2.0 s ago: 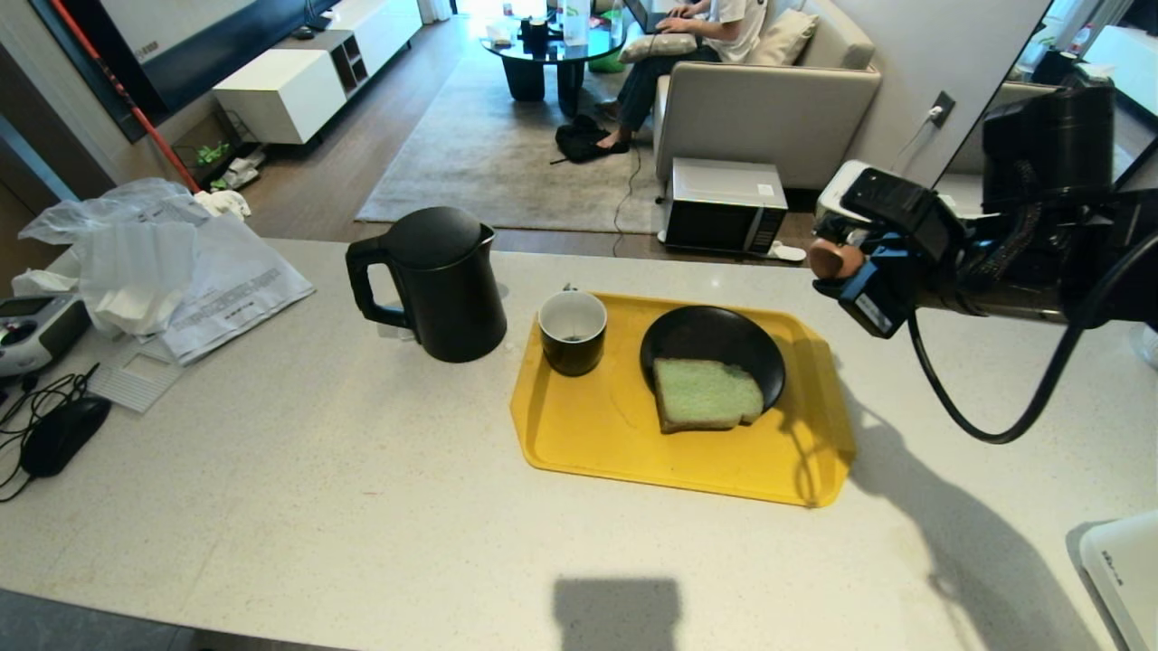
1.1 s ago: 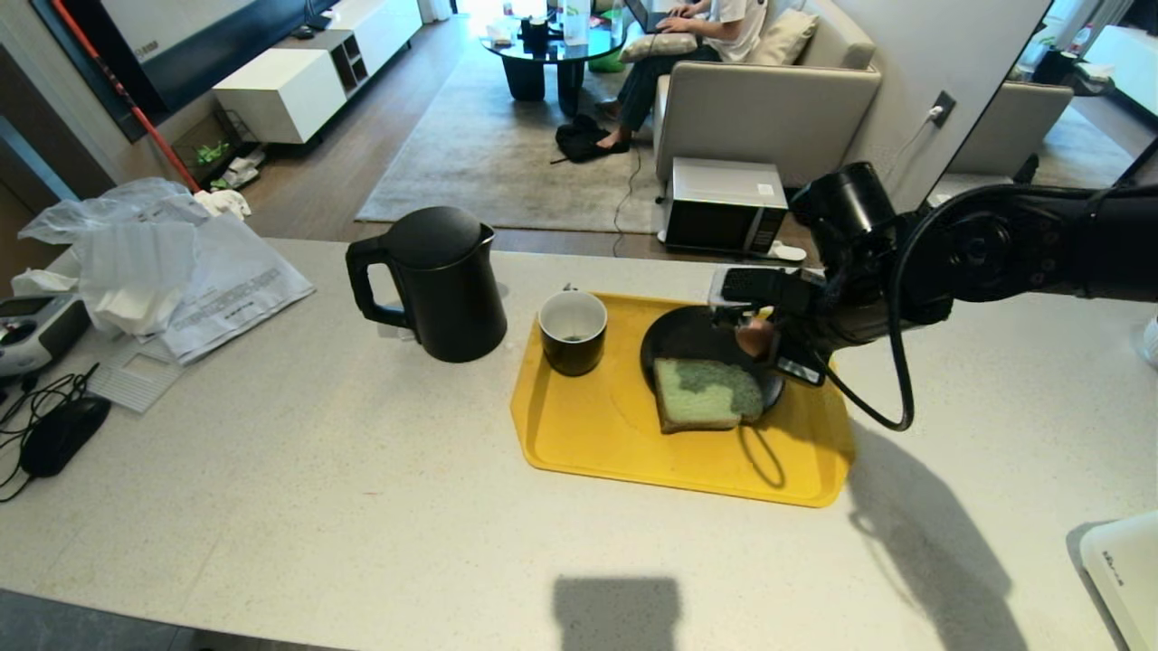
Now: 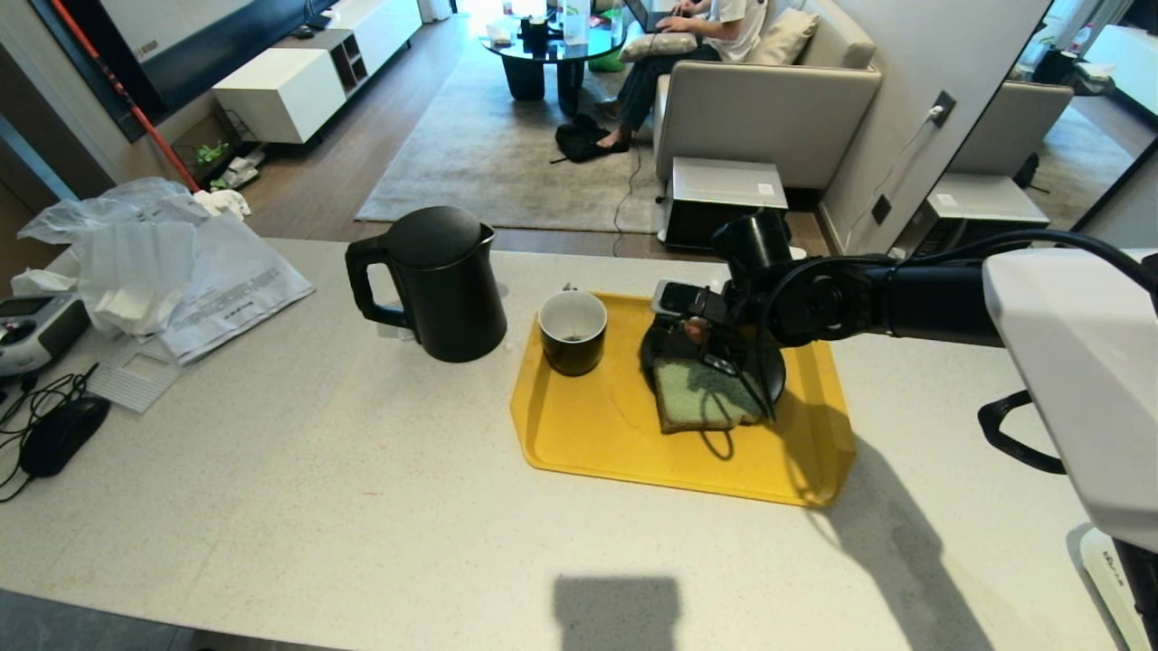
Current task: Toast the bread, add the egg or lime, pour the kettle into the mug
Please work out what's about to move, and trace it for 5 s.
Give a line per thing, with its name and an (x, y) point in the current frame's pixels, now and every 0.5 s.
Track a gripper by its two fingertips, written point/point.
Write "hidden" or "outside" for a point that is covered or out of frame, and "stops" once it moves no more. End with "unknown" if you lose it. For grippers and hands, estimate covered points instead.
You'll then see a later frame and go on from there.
robot's right gripper: (704, 343)/(714, 316) (699, 339)/(710, 313) (703, 345)/(713, 319) (703, 350)/(712, 325) (703, 352)/(712, 327) (700, 361)/(715, 316) (700, 361)/(720, 304) (704, 335)/(731, 271) (725, 293)/(759, 236) (810, 192)/(811, 190) (1039, 122)/(1042, 121)

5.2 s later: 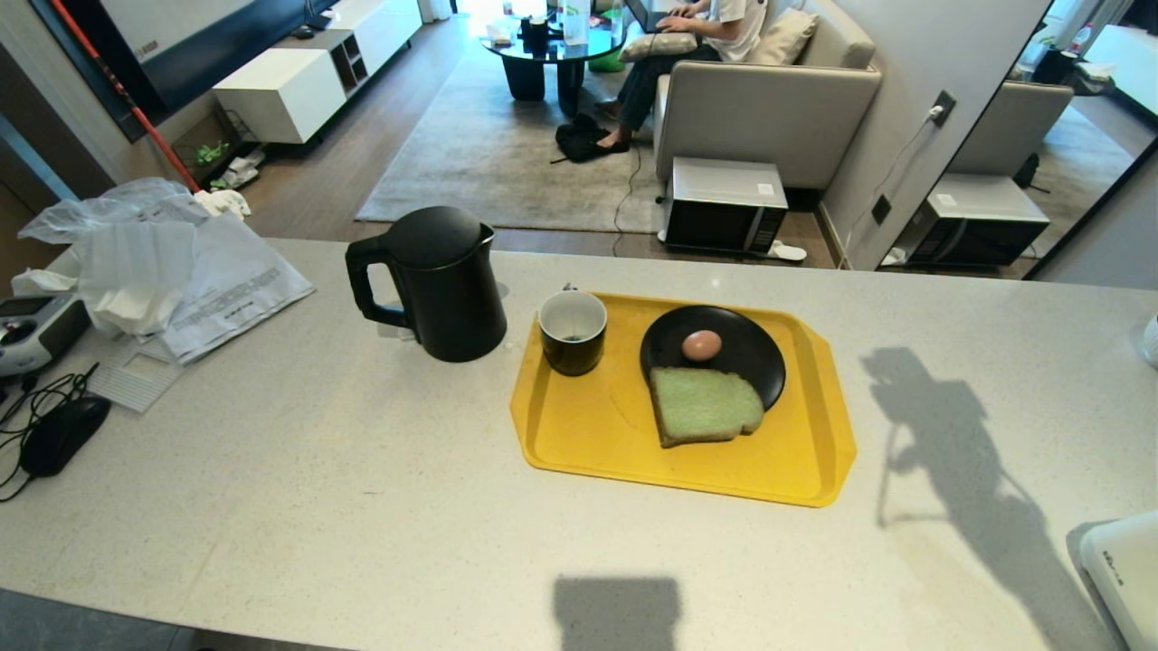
brown egg: (700, 345) (700, 345) (700, 345) (700, 345) (700, 345) (700, 345) (703, 356) (708, 376) stops
green bread slice: (704, 405) (704, 405) (704, 405) (704, 405) (704, 405) (704, 405) (707, 418) (712, 442) stops
black kettle: (436, 284) (436, 284) (436, 284) (436, 284) (436, 284) (436, 284) (433, 293) (428, 310) stops

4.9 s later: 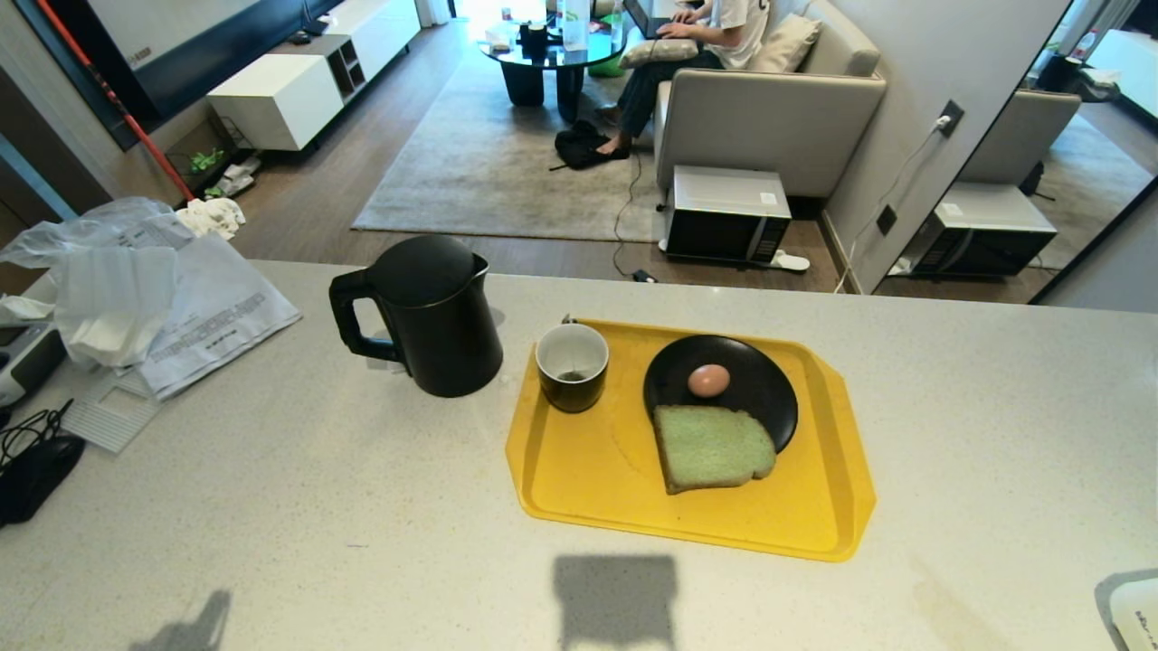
robot's left gripper: outside (5, 453)/(9, 453) (116, 483)/(118, 483) (128, 466)/(130, 466) (161, 426)/(163, 426) (237, 415)/(238, 416) (262, 416)/(275, 419) (259, 354)/(308, 367) (321, 331)/(374, 352) (316, 321)/(377, 342) (312, 297)/(377, 314)

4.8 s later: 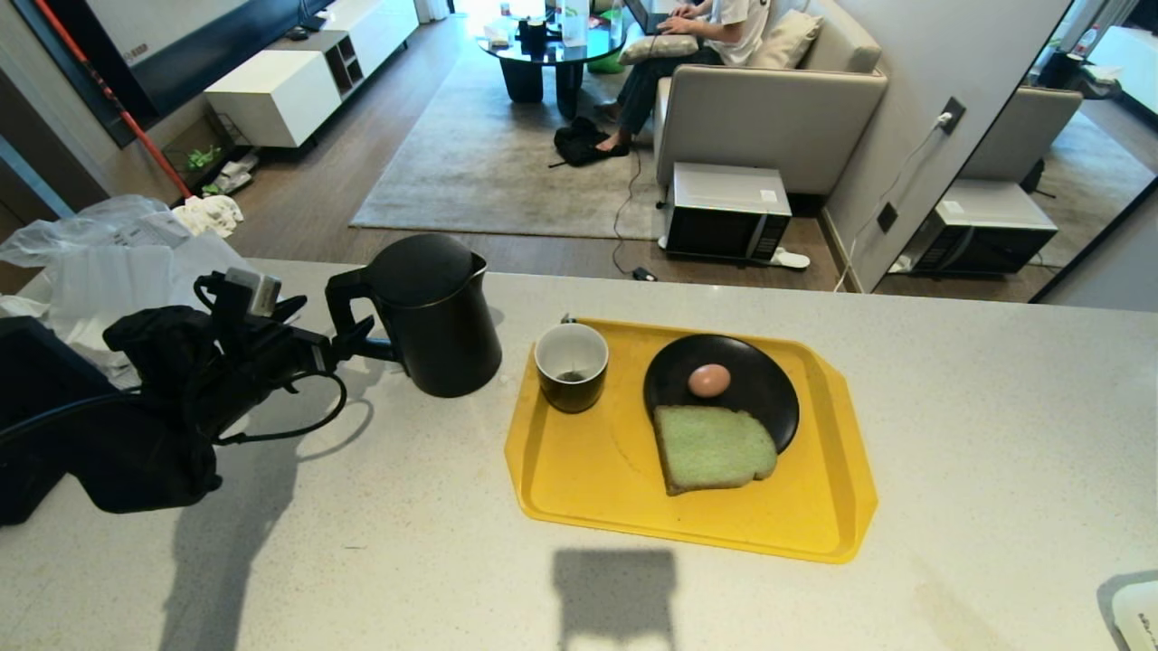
black kettle: (427, 313) (429, 312) (430, 311) (428, 313) (425, 315) (421, 316) (420, 299) (422, 263) (422, 229) (416, 199) (412, 174)
robot's left gripper: (308, 305)/(372, 323) (326, 290)/(388, 308) (338, 290)/(399, 307) (362, 295)/(390, 303) (369, 293)/(386, 298) (362, 267)/(380, 271) (361, 241)/(379, 245) (359, 210)/(378, 214) (362, 168)/(381, 172) (352, 141)/(372, 144) (342, 118)/(364, 120)

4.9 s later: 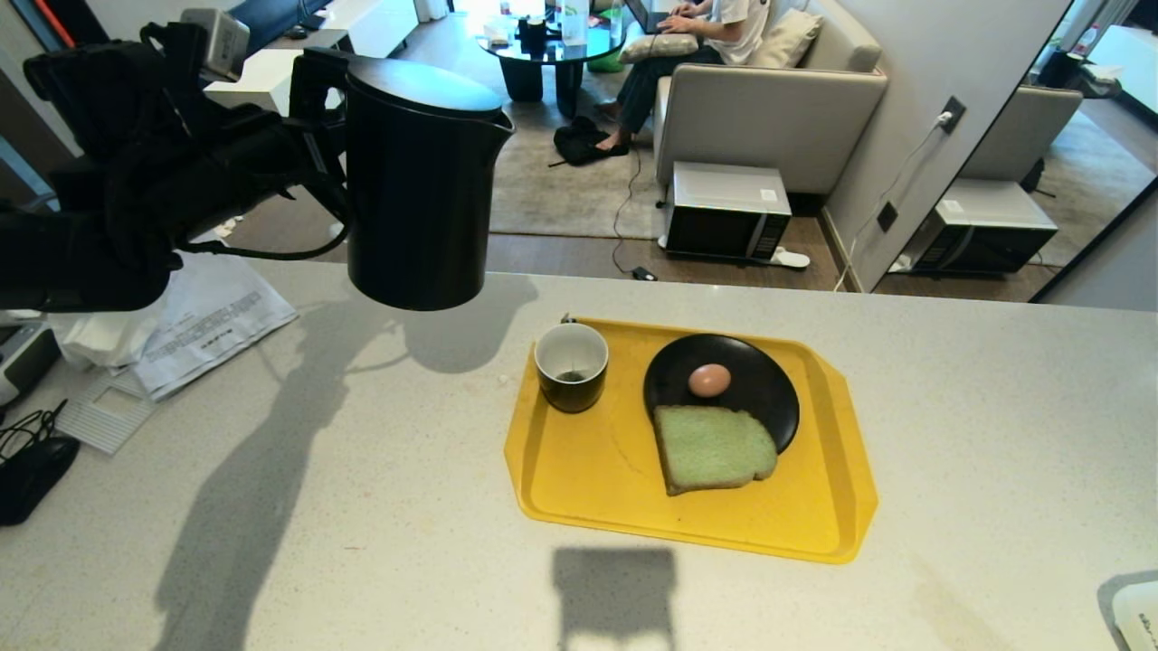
black kettle: (413, 175) (407, 162) (415, 178) (423, 196) (427, 212) (427, 215) (425, 216) (418, 209) (415, 232) (427, 246) (450, 257)
robot's left gripper: (343, 121)/(365, 124) (336, 108)/(358, 110) (345, 112)/(367, 114) (370, 139)/(391, 144) (374, 137)/(395, 148) (378, 144)/(398, 157) (380, 139)/(400, 154) (373, 126)/(392, 143) (375, 136)/(393, 158) (397, 153)/(411, 178) (426, 165)/(440, 190)

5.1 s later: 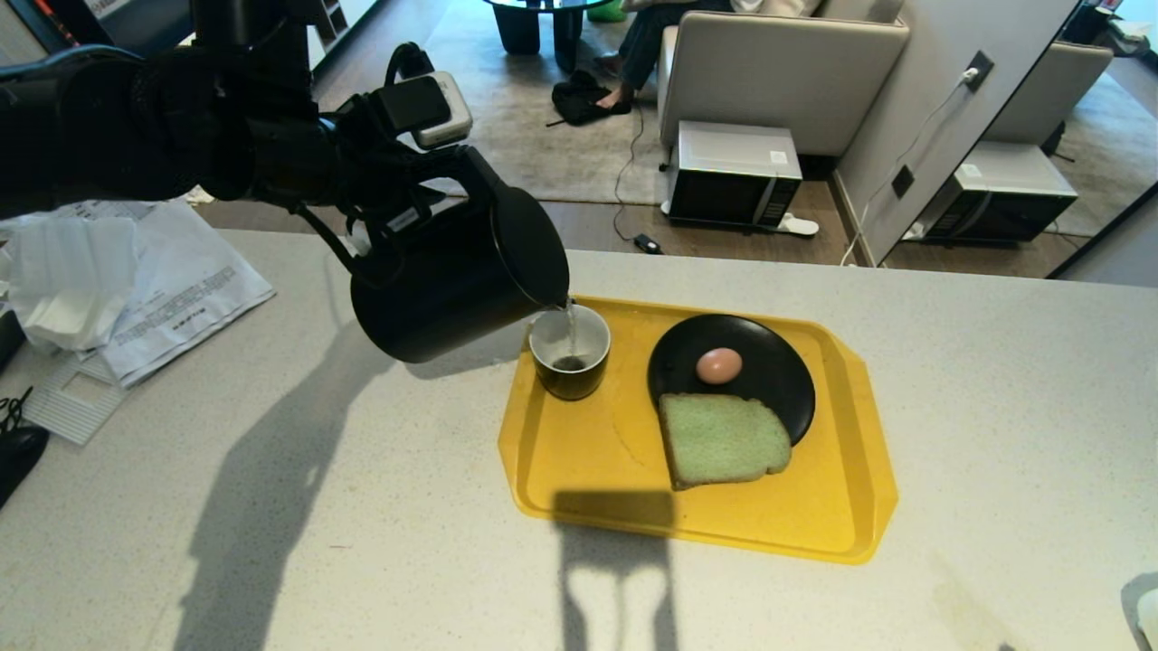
black kettle: (456, 260) (449, 267) (443, 271) (438, 269) (438, 268) (438, 267) (437, 261) (435, 252) (439, 241) (394, 271) (380, 275)
robot's left gripper: (429, 167)/(442, 192) (426, 177)/(438, 202) (418, 177)/(431, 203) (414, 176)/(426, 202) (413, 176)/(425, 202) (413, 174)/(425, 201) (412, 168)/(425, 195) (399, 156)/(416, 182) (372, 157)/(395, 176) (304, 211)/(332, 222) (271, 206)/(301, 212)

